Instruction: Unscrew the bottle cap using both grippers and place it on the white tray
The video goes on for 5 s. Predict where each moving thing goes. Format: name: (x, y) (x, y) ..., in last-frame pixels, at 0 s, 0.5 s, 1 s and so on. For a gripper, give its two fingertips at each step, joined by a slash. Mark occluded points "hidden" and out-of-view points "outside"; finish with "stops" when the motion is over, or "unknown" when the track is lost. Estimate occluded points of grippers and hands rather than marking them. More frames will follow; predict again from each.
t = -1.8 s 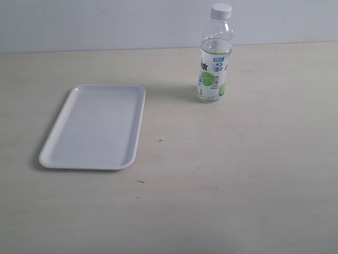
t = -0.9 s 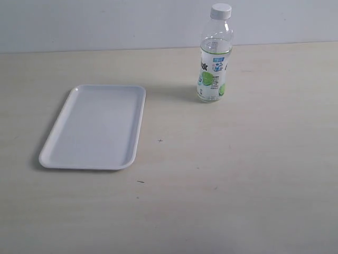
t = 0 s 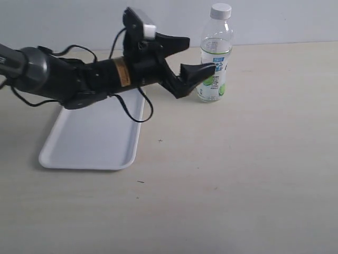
clear plastic bottle with lime label: (215, 57) (215, 57) (215, 57) (215, 57) (215, 57) (217, 58) (219, 69) (221, 80) (226, 92) stops
white bottle cap: (221, 11) (221, 11) (221, 11) (221, 11) (221, 11) (222, 12) (225, 22) (228, 33) (235, 45) stops
robot's left gripper: (191, 44)/(215, 67) (195, 57)/(224, 70) (199, 62)/(231, 73) (201, 68)/(233, 78) (201, 67)/(230, 75) (207, 69)/(228, 77) (209, 75)/(229, 85) (212, 89)/(230, 105) (217, 97)/(232, 116) (217, 96)/(233, 116) (215, 91)/(236, 114)

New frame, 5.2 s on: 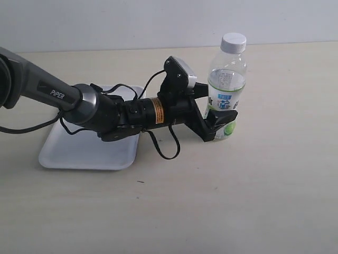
clear plastic bottle with lime label: (226, 91) (227, 92) (226, 96) (226, 99) stops
white bottle cap: (233, 43) (234, 44) (237, 51) (240, 57) (240, 57) (240, 57) (241, 57) (241, 57) (241, 58) (243, 60) (243, 60)
robot's left gripper: (216, 91)/(237, 114) (225, 91)/(244, 112) (229, 96)/(244, 116) (223, 99)/(237, 122) stops
robot's right gripper: outside outside outside outside outside outside outside (321, 22)/(321, 22) (239, 50)/(266, 44) (225, 51)/(256, 44) (225, 56)/(256, 49)

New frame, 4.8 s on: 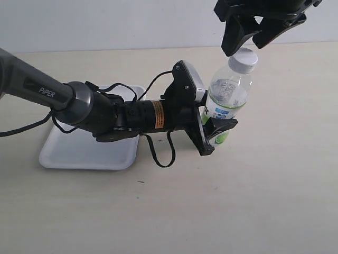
robot's right gripper: (224, 52)/(255, 45) (231, 63)/(261, 55) (230, 63)/(258, 56) (230, 63)/(258, 56) (229, 64)/(257, 57) (226, 69)/(253, 62) (228, 69)/(252, 62) (230, 69)/(252, 61) (235, 73)/(248, 57) (242, 76)/(242, 54) (244, 77)/(241, 54)

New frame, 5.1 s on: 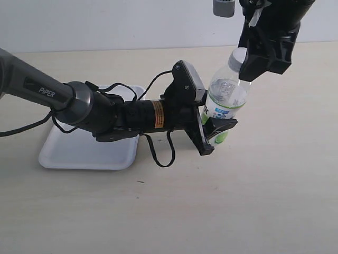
robot's right gripper: (243, 79)/(242, 52) (231, 68)/(252, 48) (226, 65)/(254, 52) (226, 65)/(254, 52) (229, 68)/(249, 57) (230, 68)/(248, 56) (237, 73)/(241, 52) (249, 72)/(229, 51) (247, 74)/(230, 49) (217, 69)/(235, 43) (225, 65)/(252, 57)

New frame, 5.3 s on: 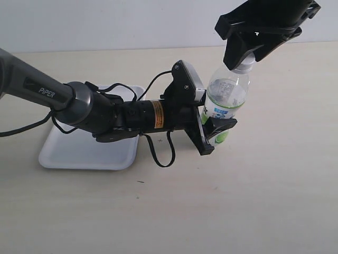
robot's right gripper: (226, 66)/(252, 58) (230, 66)/(251, 58) (238, 71)/(242, 50) (246, 70)/(231, 47) (250, 66)/(227, 47) (247, 70)/(223, 26) (225, 71)/(256, 47) (222, 63)/(252, 43) (223, 68)/(251, 50) (228, 64)/(246, 52) (231, 66)/(243, 50)

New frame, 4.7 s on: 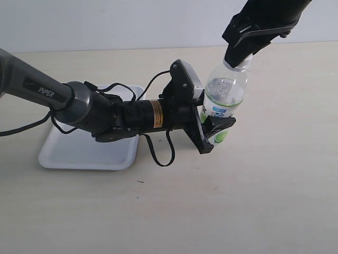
clear plastic bottle with lime label: (223, 99) (223, 99) (223, 99) (223, 99) (222, 98) (221, 97) (220, 98) (219, 101) (214, 97) (211, 94) (211, 94)
white bottle cap: (238, 57) (236, 57) (236, 56) (238, 53) (236, 25) (234, 4) (233, 3) hidden hidden hidden (145, 17)
robot's left gripper: (223, 99)/(237, 122) (223, 99)/(237, 122) (223, 99)/(237, 122) (223, 99)/(237, 122) (223, 100)/(237, 122) (222, 100)/(237, 121) (218, 96)/(237, 120) (213, 100)/(228, 127) (194, 94)/(206, 115) (179, 95)/(182, 100) (136, 82)/(136, 82)
robot's right gripper: (228, 64)/(246, 52) (234, 68)/(238, 47) (243, 69)/(229, 46) (246, 65)/(224, 45) (244, 38)/(235, 9) (228, 19)/outside (224, 13)/outside (201, 3)/outside outside outside (122, 43)/(138, 32)

